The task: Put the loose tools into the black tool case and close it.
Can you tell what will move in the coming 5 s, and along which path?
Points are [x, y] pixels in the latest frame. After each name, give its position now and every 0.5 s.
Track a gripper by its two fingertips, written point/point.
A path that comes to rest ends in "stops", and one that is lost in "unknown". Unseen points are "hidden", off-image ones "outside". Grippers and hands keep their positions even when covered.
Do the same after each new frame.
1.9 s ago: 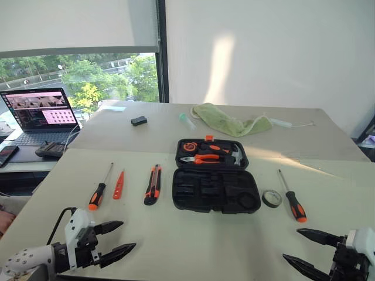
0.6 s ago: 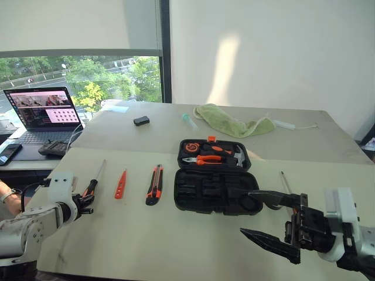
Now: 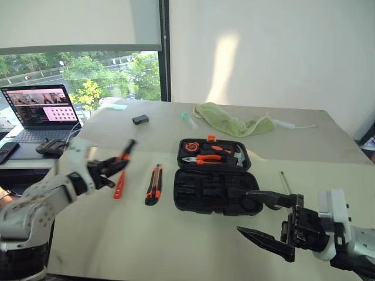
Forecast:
black and orange screwdriver: [127, 152] [196, 168] [207, 173] [207, 173] [208, 174] [206, 173] [206, 174] [204, 173] [203, 174] [202, 174] [208, 175]
black and orange screwdriver: [295, 200] [294, 199] [296, 200] [297, 200] [298, 200] [295, 198] [295, 198] [293, 187] [226, 183] [212, 179] [216, 179]
left gripper: [122, 156]/[129, 161] [181, 167]/[183, 173] [191, 170]/[192, 177] [197, 160]/[197, 165] [207, 165]/[207, 169] [213, 163]/[213, 167] [206, 176]/[212, 199] [200, 176]/[209, 204] [170, 177]/[179, 201] [152, 183]/[162, 206] [151, 185]/[161, 210]
right gripper: [245, 193]/[237, 227] [264, 202]/[248, 229] [270, 207]/[252, 232] [270, 206]/[251, 231] [273, 204]/[251, 226] [286, 191]/[262, 205] [296, 198]/[281, 204] [301, 193]/[292, 197] [238, 183]/[234, 190] [224, 177]/[222, 185] [232, 176]/[231, 184]

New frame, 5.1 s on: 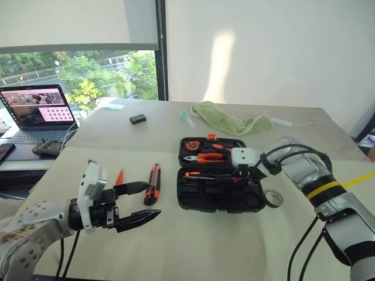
black and orange screwdriver: [209, 175] [207, 175] [203, 175] [202, 175] [200, 176] [202, 176] [205, 180] [207, 184] [206, 185] [203, 182] [204, 182]
black and orange screwdriver: [217, 179] [223, 180] [223, 178] [221, 179] [219, 180] [220, 182] [222, 186] [224, 191] stops
orange voltage tester pen: [118, 184] [114, 185] [109, 186] [109, 186] [108, 187] [110, 186] [113, 187] [116, 189] [114, 190] [109, 192] [108, 187]
orange and black utility knife: [153, 185] [149, 186] [145, 187] [144, 187] [142, 187] [145, 187] [147, 188] [150, 190] [149, 191] stops
black tape roll: [273, 198] [269, 197] [264, 194] [264, 195] [262, 195] [266, 196] hidden hidden hidden hidden hidden
black tool case: [218, 176] [215, 176] [211, 175] [211, 176] [209, 176] [211, 177] [214, 181] [217, 185] [215, 186] [212, 183] [213, 183]
left gripper: [151, 185]/[161, 211] [151, 185]/[160, 212] [151, 185]/[161, 212] [152, 185]/[162, 211] [151, 184]/[162, 212] [152, 187]/[162, 213] [151, 183]/[163, 209] [150, 183]/[163, 206] [138, 180]/[155, 194] [104, 176]/[129, 170] [101, 191]/[111, 191]
right gripper: [234, 176]/[233, 184] [239, 175]/[237, 184] [238, 172]/[236, 182] [234, 173]/[233, 183] [233, 174]/[232, 185] [218, 173]/[217, 179] [221, 178]/[220, 183] [228, 187]/[225, 191] [223, 185]/[220, 191] [209, 172]/[203, 186] [216, 175]/[211, 206]

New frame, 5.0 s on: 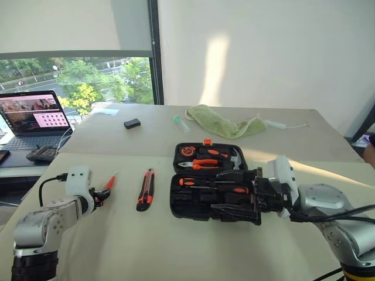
orange voltage tester pen: [108, 187] [115, 180] [183, 176] [195, 182] [197, 186] [199, 189] [199, 190] stops
orange and black utility knife: [146, 190] [149, 189] [149, 189] [149, 189] [150, 189] [151, 188] [150, 188] [150, 188] [150, 189] [149, 190] [161, 185]
left gripper: [101, 191]/[111, 191] [109, 184]/[118, 183] [173, 176]/[175, 184] [186, 180]/[186, 188] [189, 182]/[189, 190] [192, 185]/[192, 193] [195, 178]/[195, 186] [198, 170]/[199, 177] [196, 174]/[197, 179] [194, 182]/[195, 186] [187, 164]/[189, 172]
right gripper: [216, 175]/[211, 206] [224, 178]/[214, 207] [237, 188]/[225, 215] [256, 195]/[243, 223] [266, 200]/[252, 228] [276, 205]/[261, 234] [277, 205]/[261, 234] [278, 205]/[262, 234] [277, 204]/[260, 232] [277, 203]/[260, 231] [271, 199]/[257, 227]

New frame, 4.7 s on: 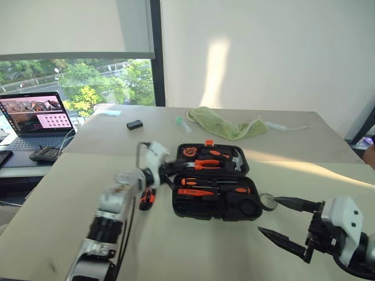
orange and black utility knife: [149, 190] [170, 182] [191, 174] [208, 194] [208, 204] [207, 205] [209, 207] [211, 208] [210, 207] stops
left gripper: [186, 162]/[187, 167] [188, 166]/[190, 174] [189, 169]/[193, 182] [197, 190]/[199, 203] [198, 194]/[200, 208] [204, 180]/[206, 193] [205, 187]/[207, 196] [206, 194]/[207, 200] [210, 197]/[211, 203] [207, 192]/[210, 211] [195, 192]/[203, 227]
right gripper: [273, 199]/[258, 227] [270, 199]/[256, 227] [268, 199]/[254, 228] [271, 204]/[255, 232] [274, 207]/[257, 235] [274, 204]/[258, 232] [276, 202]/[259, 229] [277, 200]/[260, 227] [274, 196]/[258, 218] [277, 193]/[262, 212] [274, 197]/[266, 212]

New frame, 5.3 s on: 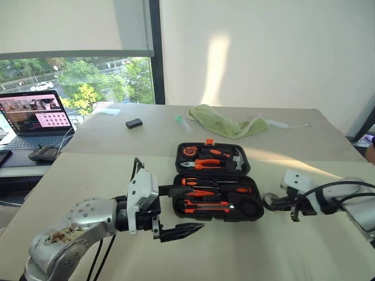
black tape roll: [270, 201] [253, 204] [252, 203] [251, 205] [249, 205] [249, 205] [250, 206] [251, 206] [250, 206] [248, 205] [245, 205]
left gripper: [194, 190]/[205, 225] [183, 185]/[193, 217] [184, 191]/[194, 223] [185, 190]/[195, 223] [180, 181]/[193, 209] [169, 161]/[184, 174] [169, 158]/[173, 158] [178, 155]/[179, 158] [183, 149]/[185, 152] [185, 151]/[186, 156] [179, 153]/[179, 158]
right gripper: [273, 200]/[268, 207] [250, 198]/[246, 207] [247, 202]/[243, 213] [249, 205]/[245, 212] [244, 194]/[241, 200] [234, 168]/[233, 173] [239, 156]/[237, 158] [239, 159]/[238, 161] [238, 158]/[236, 161] [238, 157]/[236, 160] [241, 155]/[240, 158]

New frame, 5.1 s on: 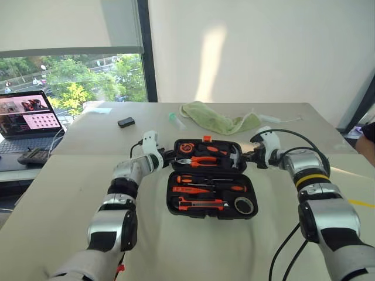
black and orange screwdriver: [202, 179] [197, 183] [192, 189] hidden hidden hidden hidden hidden hidden hidden hidden
black and orange screwdriver: [220, 187] [214, 191] [209, 197] hidden hidden hidden hidden hidden hidden hidden hidden
orange voltage tester pen: [192, 190] [187, 194] [180, 200] hidden hidden hidden hidden hidden hidden hidden hidden
orange and black utility knife: [201, 204] [195, 209] [188, 216] hidden hidden hidden hidden hidden hidden hidden hidden
black tape roll: [244, 205] [239, 209] [233, 217] hidden hidden hidden hidden hidden hidden hidden hidden
black tool case: [211, 180] [207, 185] [202, 196] [200, 205] [200, 205] [196, 186] [193, 175] stops
left gripper: [178, 153]/[178, 158] [168, 161]/[168, 165] [156, 173]/[157, 176] [149, 176]/[149, 179] [149, 175]/[150, 177] [170, 172]/[171, 174] [184, 172]/[185, 175] stops
right gripper: [242, 154]/[241, 157] [244, 164]/[243, 167] [248, 178]/[246, 181] [242, 211]/[239, 215] [237, 231]/[234, 235] [234, 203]/[227, 209] [231, 183]/[220, 191] [226, 179]/[216, 186] [223, 174]/[210, 187] [219, 177]/[210, 187] [217, 177]/[211, 186]

